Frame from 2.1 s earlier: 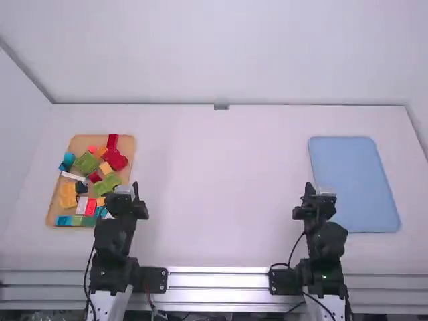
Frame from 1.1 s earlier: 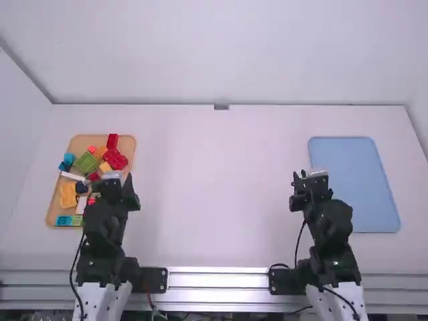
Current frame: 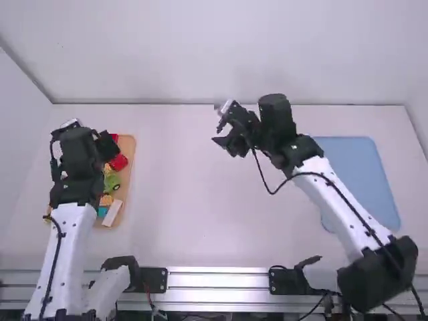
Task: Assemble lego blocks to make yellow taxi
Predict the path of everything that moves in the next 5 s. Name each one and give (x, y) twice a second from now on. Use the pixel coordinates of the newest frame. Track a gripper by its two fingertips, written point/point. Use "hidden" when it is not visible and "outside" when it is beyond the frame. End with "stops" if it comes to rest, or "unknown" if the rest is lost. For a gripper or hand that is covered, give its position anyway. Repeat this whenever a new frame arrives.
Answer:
yellow lego car base with wheels: hidden hidden (68, 195) (68, 195) (68, 195) (68, 195) (68, 195) (81, 167) (134, 147) (205, 169) (221, 187)
robot's left gripper: (79, 152)/(105, 137) (59, 165)/(84, 142) (32, 199)/(50, 169) (38, 205)/(60, 182) (42, 203)/(64, 196) (54, 204)/(77, 198) (61, 202)/(77, 198) (58, 197)/(74, 191) (133, 147)/(146, 154) (196, 166)/(200, 180) (213, 181)/(213, 195)
robot's right gripper: (214, 138)/(226, 119) (167, 154)/(169, 127) (153, 161)/(150, 132) (149, 158)/(146, 127) (148, 155)/(145, 124) (148, 152)/(146, 120) (148, 152)/(146, 120) (155, 145)/(158, 114) (197, 127)/(208, 102) (232, 129)/(256, 104) (240, 149)/(266, 125)

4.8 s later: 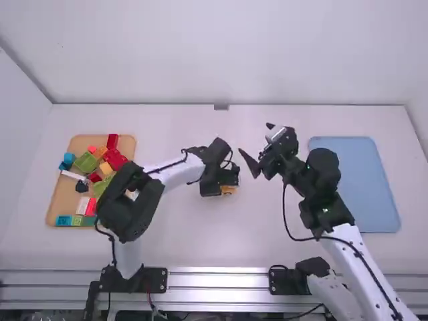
robot's left gripper: (214, 178)/(214, 193) (212, 177)/(212, 200) (208, 162)/(210, 187) (140, 134)/(163, 148) (68, 150)/(97, 136) (37, 189)/(53, 160) (67, 190)/(85, 164) (86, 170)/(108, 152) (94, 169)/(108, 160) (101, 172)/(110, 167) (99, 175)/(113, 167)
robot's right gripper: (239, 149)/(265, 125) (238, 146)/(263, 123) (230, 143)/(254, 120) (201, 132)/(217, 105) (171, 141)/(176, 110) (151, 155)/(154, 122) (146, 154)/(151, 121) (149, 151)/(156, 119) (150, 149)/(157, 117) stops

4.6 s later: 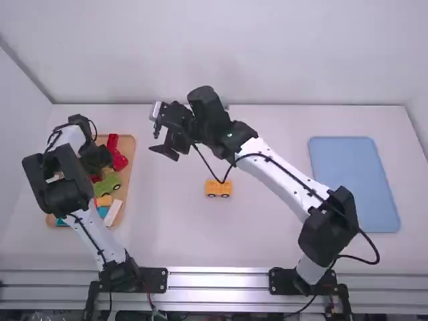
small yellow lego brick: (106, 169) (106, 169) (107, 170) (107, 171) (107, 171) (108, 169) (140, 135) (187, 138) (198, 138) stops
robot's left gripper: (101, 173)/(110, 167) (99, 176)/(114, 167) (98, 171)/(111, 163) (99, 174)/(112, 170) (104, 176)/(114, 172) (107, 173)/(113, 171) (135, 137)/(141, 137) (192, 138)/(196, 144) (201, 138)/(203, 145) (203, 140)/(204, 147) (200, 132)/(206, 155)
robot's right gripper: (151, 147)/(159, 116) (151, 147)/(159, 116) (151, 148)/(159, 116) (152, 147)/(160, 115) (152, 146)/(161, 115) (152, 147)/(161, 115) (174, 134)/(185, 107) (197, 144)/(196, 117) (199, 146)/(195, 130) (197, 144)/(195, 135) (196, 143)/(195, 135)

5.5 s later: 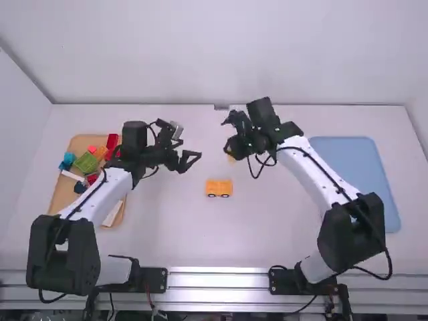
small yellow lego brick: (231, 156) (253, 182) (253, 183) (249, 186) (250, 191) stops
robot's left gripper: (184, 141)/(200, 155) (179, 141)/(198, 154) (179, 142)/(198, 156) (175, 141)/(195, 153) (175, 141)/(195, 152) (175, 141)/(195, 152) (171, 145)/(193, 155) (188, 150)/(201, 171) (203, 155)/(206, 182) (211, 162)/(211, 189) (214, 165)/(214, 191)
robot's right gripper: (224, 147)/(230, 144) (252, 175)/(259, 176) (257, 179)/(261, 185) (253, 181)/(255, 187) (255, 176)/(258, 198) (259, 144)/(269, 167) (272, 122)/(301, 125) (245, 164)/(245, 143) (247, 183)/(241, 159) (253, 192)/(252, 170) (247, 198)/(249, 174)

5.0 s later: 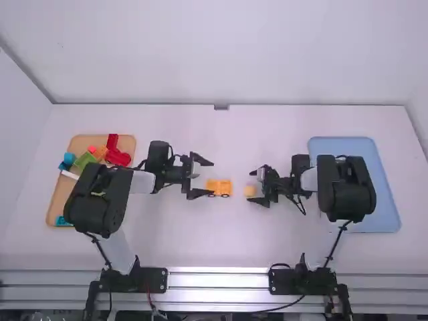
small yellow lego brick: (250, 191) (250, 191) (247, 189) (238, 184) (229, 185) (226, 187) (224, 188) stops
robot's left gripper: (214, 165)/(214, 191) (215, 166)/(214, 193) (215, 170)/(215, 196) (217, 178)/(219, 202) (221, 182)/(221, 195) (221, 184)/(221, 198) stops
robot's right gripper: (247, 198)/(249, 174) (247, 199)/(251, 179) (249, 194)/(250, 187) (239, 185)/(240, 178) (229, 190)/(229, 183) (228, 191)/(228, 183) (227, 194)/(227, 182) (227, 191)/(227, 184) (222, 190)/(222, 184) (224, 191)/(225, 184) (226, 194)/(227, 179)

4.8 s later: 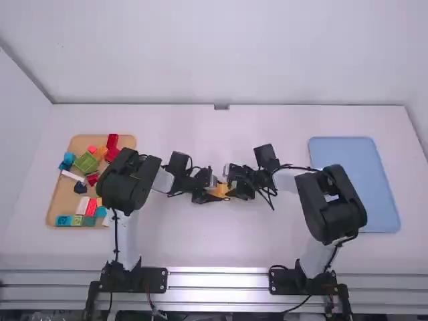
robot's left gripper: (222, 185)/(222, 199) (222, 185)/(222, 199) (222, 185)/(222, 199) (222, 185)/(222, 199) (222, 186)/(222, 199) (219, 181)/(219, 204) (195, 164)/(201, 190) (125, 147)/(155, 147) (69, 181)/(94, 159) (65, 196)/(88, 173) (90, 210)/(105, 185)
robot's right gripper: (226, 193)/(227, 180) (225, 186)/(225, 179) (222, 188)/(222, 188) (225, 188)/(225, 188) (220, 191)/(224, 167) (226, 174)/(235, 150) (220, 166)/(228, 141) (186, 163)/(190, 132) (162, 160)/(164, 130) (154, 164)/(154, 133) (155, 160)/(157, 129)

